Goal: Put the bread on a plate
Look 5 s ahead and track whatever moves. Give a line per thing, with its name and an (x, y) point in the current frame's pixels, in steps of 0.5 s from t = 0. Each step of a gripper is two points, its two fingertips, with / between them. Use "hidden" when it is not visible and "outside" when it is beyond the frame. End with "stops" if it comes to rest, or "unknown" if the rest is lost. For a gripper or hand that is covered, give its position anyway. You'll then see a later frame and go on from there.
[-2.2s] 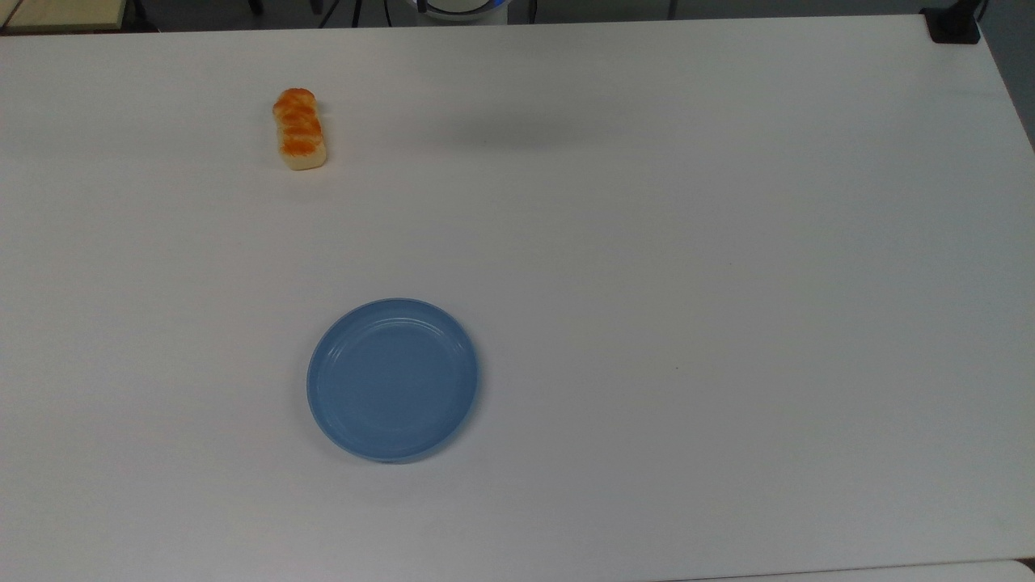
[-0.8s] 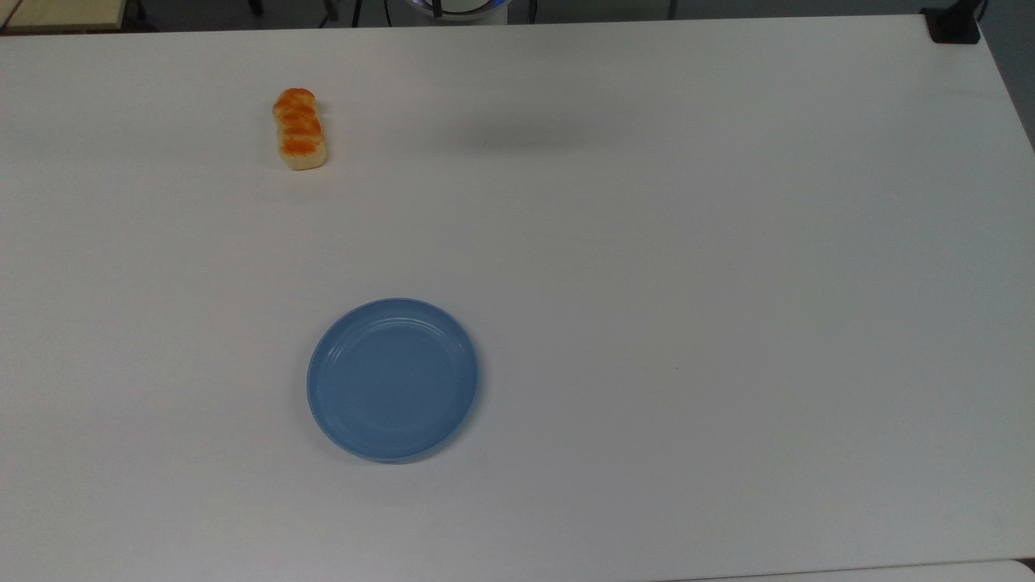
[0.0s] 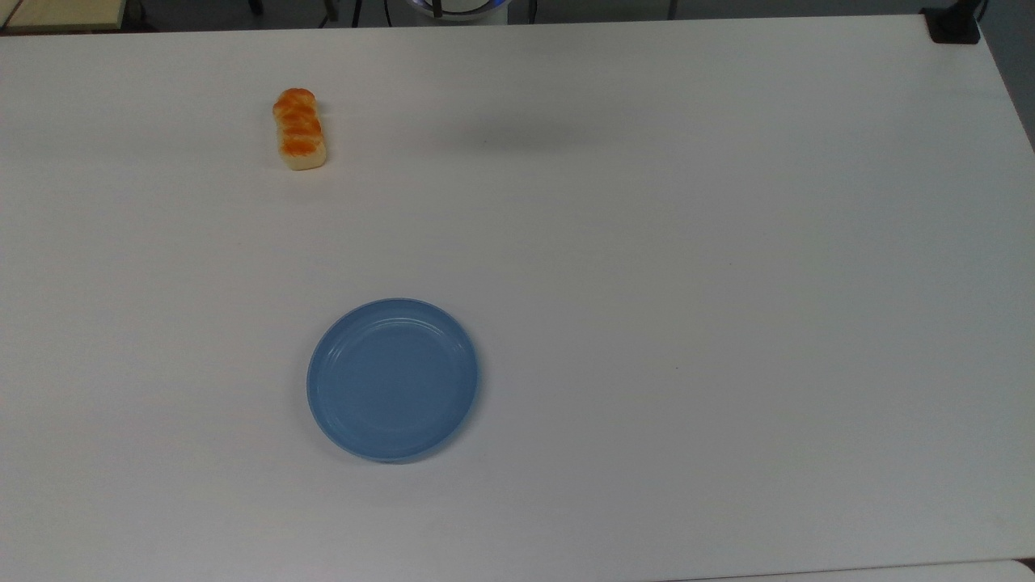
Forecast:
golden bread roll: (299, 129) (299, 129) (299, 129) (299, 129) (299, 129) (299, 129) (299, 129) (299, 129) (300, 129) (299, 127) (276, 109)
black two-finger gripper: outside outside outside (289, 32)/(372, 27) (263, 53)/(343, 45) (231, 81)/(306, 70) (240, 99)/(313, 88) (253, 125)/(323, 114) (272, 140)/(328, 131) (286, 137)/(314, 133) (260, 118)/(291, 118)

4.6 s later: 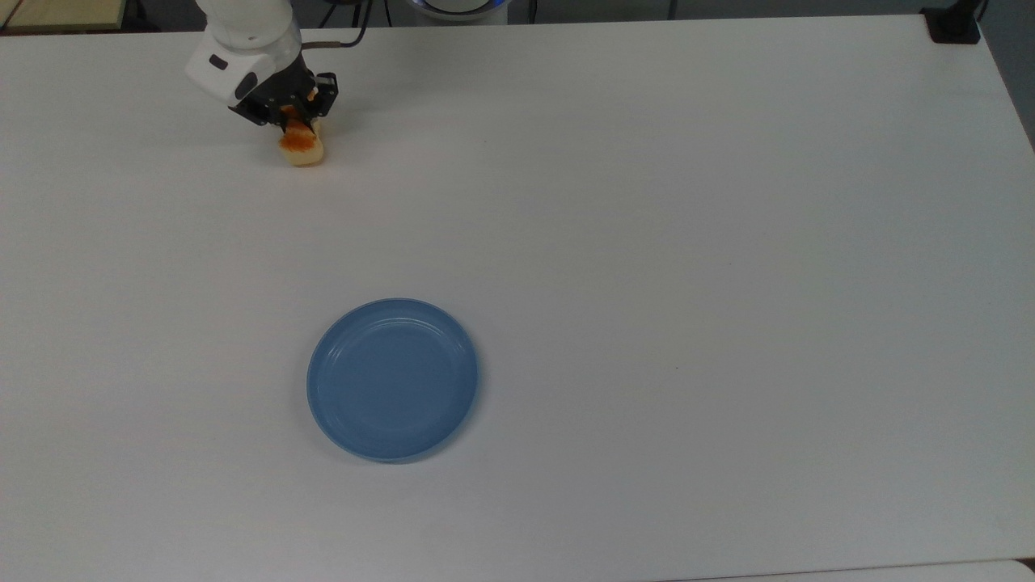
golden bread roll: (298, 124) (268, 104) (271, 167) (290, 231) (340, 292) (387, 347) (403, 365) (400, 371) (393, 376) stops
black two-finger gripper: (285, 134)/(312, 131) (252, 113)/(284, 114) (254, 172)/(286, 179) (272, 234)/(304, 244) (322, 293)/(353, 304) (372, 348)/(399, 358) (389, 365)/(415, 374) (383, 369)/(414, 382) (363, 370)/(419, 386) (336, 300)/(406, 319) (285, 151)/(378, 177)

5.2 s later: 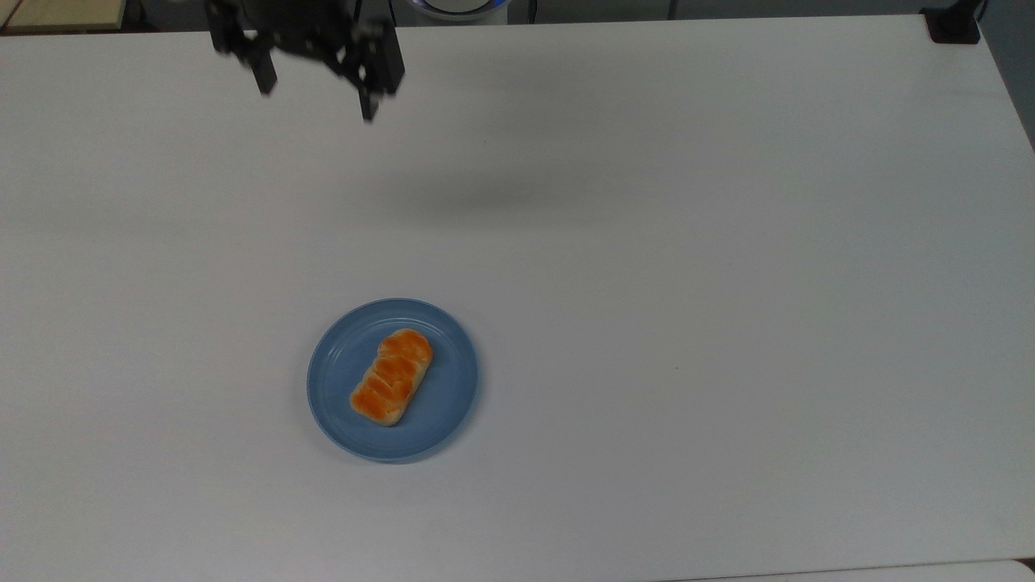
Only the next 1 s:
black two-finger gripper: (265, 94)/(367, 121) outside (254, 32)/(362, 34)

